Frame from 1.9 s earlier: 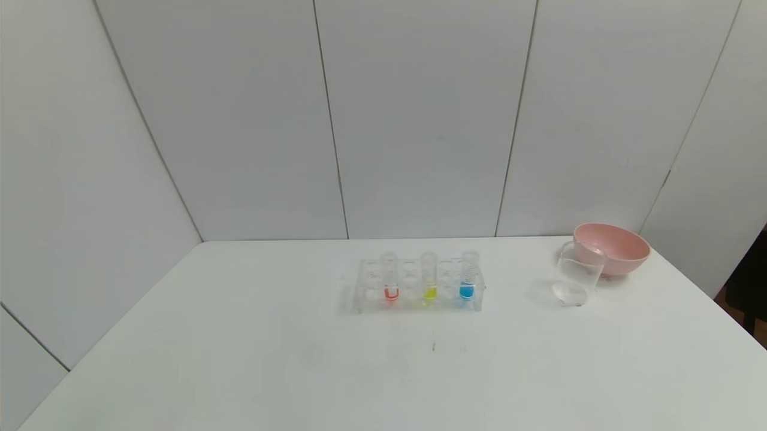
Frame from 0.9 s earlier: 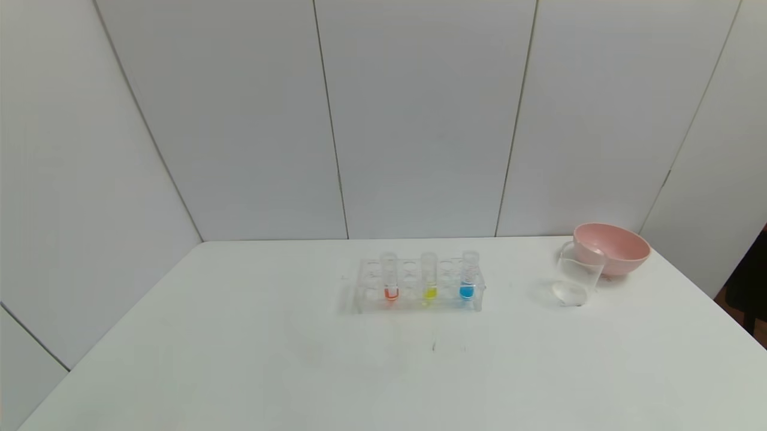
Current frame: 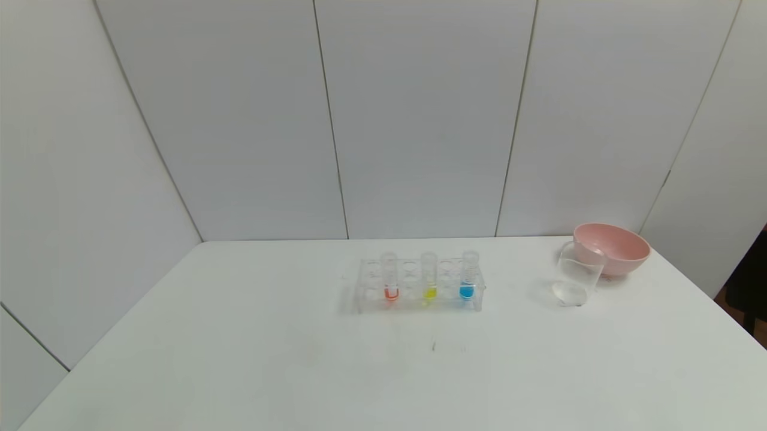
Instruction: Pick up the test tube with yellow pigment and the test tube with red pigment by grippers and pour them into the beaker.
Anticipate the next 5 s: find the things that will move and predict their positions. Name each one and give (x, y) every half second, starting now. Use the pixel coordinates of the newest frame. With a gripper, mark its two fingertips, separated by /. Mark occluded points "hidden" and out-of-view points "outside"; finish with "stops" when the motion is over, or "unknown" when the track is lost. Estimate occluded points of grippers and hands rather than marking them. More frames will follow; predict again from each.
robot's right gripper: outside outside outside (749, 317)/outside (649, 285)/(714, 268) (554, 292)/(625, 276) (463, 301)/(536, 284) (400, 312)/(469, 295) (371, 308)/(435, 294) (359, 302)/(417, 292) (358, 291)/(411, 284)

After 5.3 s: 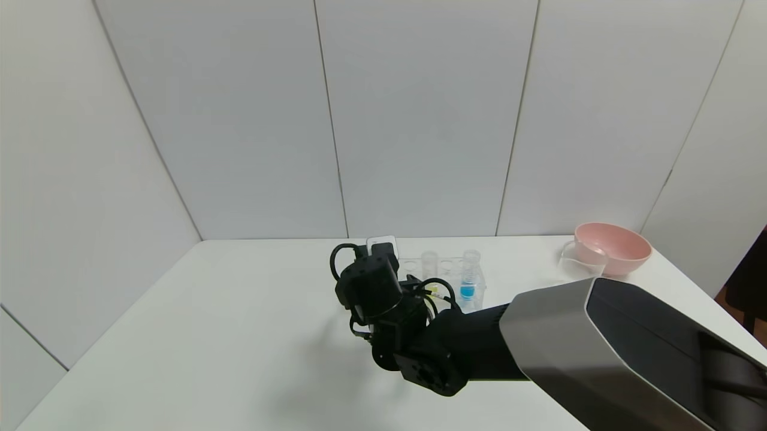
test tube with red pigment: hidden hidden hidden hidden hidden hidden hidden hidden (405, 241) (465, 246) (528, 243)
robot's right gripper: (359, 282)/(410, 276) (363, 271)/(412, 266) (364, 268)/(412, 264) (367, 269)/(411, 265) (384, 267)/(399, 266) (389, 263)/(402, 262) (389, 260)/(402, 259) (391, 226)/(406, 225) (398, 228)/(414, 226) (442, 239)/(457, 233) (518, 239)/(531, 232)

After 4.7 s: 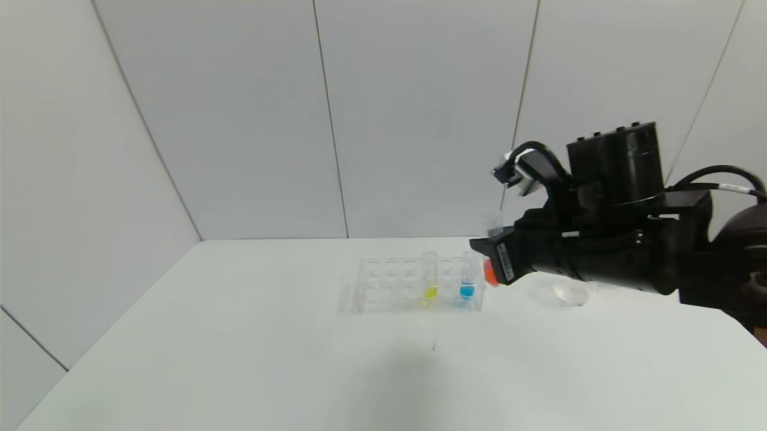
test tube with red pigment: (493, 249) (557, 238) (593, 227) (611, 231) (610, 227) (613, 228) (619, 230) (628, 234) stops
robot's right gripper: (479, 243)/(493, 235) (543, 232)/(556, 224) (576, 224)/(586, 216) (594, 230)/(602, 221) (595, 227)/(602, 218) (593, 235)/(598, 226) (611, 233)/(614, 222) (620, 241)/(622, 230) stops

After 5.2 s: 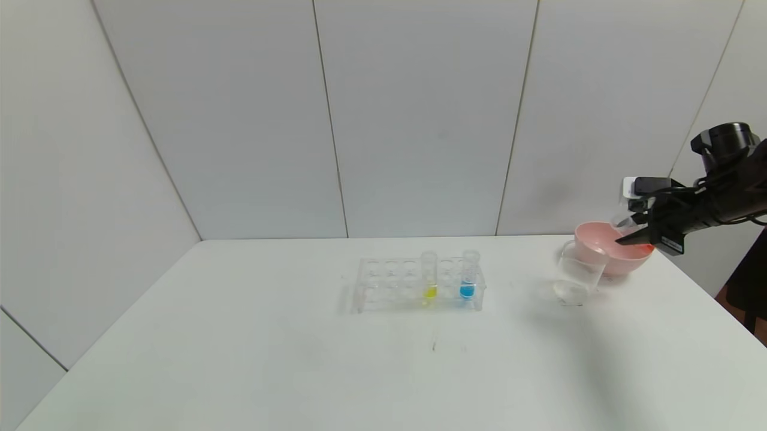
robot's right gripper: (619, 241)/(620, 229) (622, 241)/(623, 228) (621, 242)/(620, 230) (618, 243)/(618, 230) (623, 242)/(621, 229) (629, 240)/(627, 226) (631, 237)/(629, 224) (629, 235)/(626, 222) (625, 236)/(623, 223) (628, 237)/(625, 223) (633, 232)/(629, 218)

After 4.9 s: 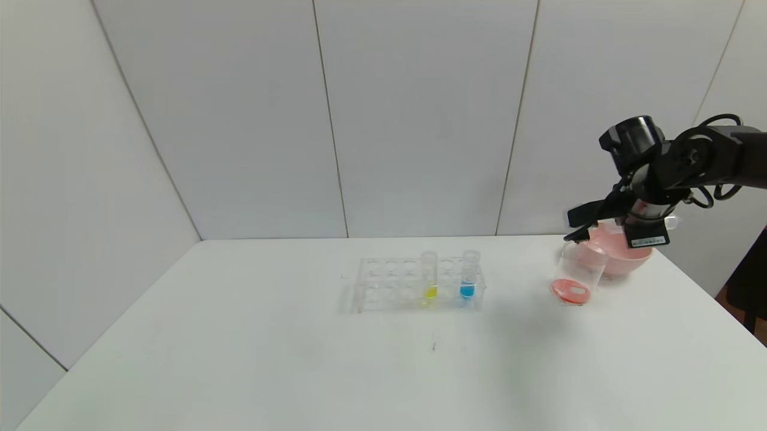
test tube with red pigment: (635, 225) (634, 222) (636, 219) (635, 216) (634, 210) (659, 195) (686, 162) (684, 152) (661, 178) (637, 203) (631, 213)
robot's right gripper: (632, 234)/(628, 221) (630, 230)/(626, 216) (634, 228)/(629, 213) (629, 226)/(625, 212) (616, 221)/(616, 206) (640, 200)/(648, 190) (667, 142)/(681, 142) (681, 135)/(696, 137) (651, 161)/(665, 162) (630, 195)/(644, 196) (624, 211)/(637, 212)

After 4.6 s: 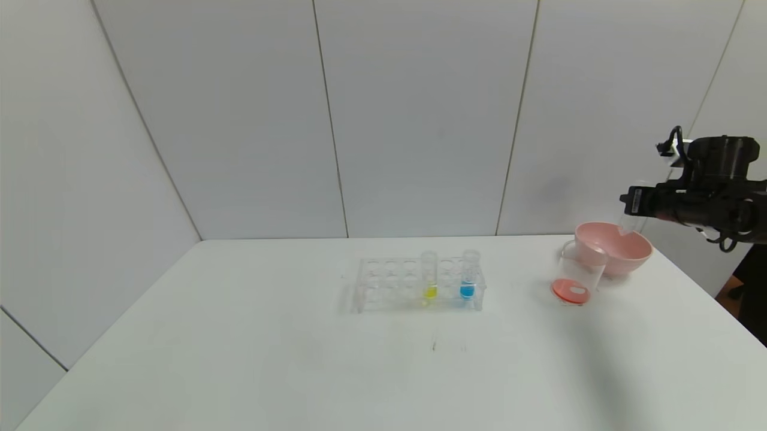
test tube with red pigment: (633, 208) (631, 214) (629, 221) (626, 227) (621, 234) (615, 241) (611, 247) stops
robot's right gripper: (627, 199)/(641, 200) (623, 212)/(637, 213) (622, 214)/(635, 215) (615, 216)/(641, 218) (610, 214)/(649, 217) (612, 208)/(658, 212) (602, 223)/(655, 223) (578, 261)/(641, 259) (542, 280)/(614, 280) (483, 295)/(554, 292) (428, 290)/(495, 286)

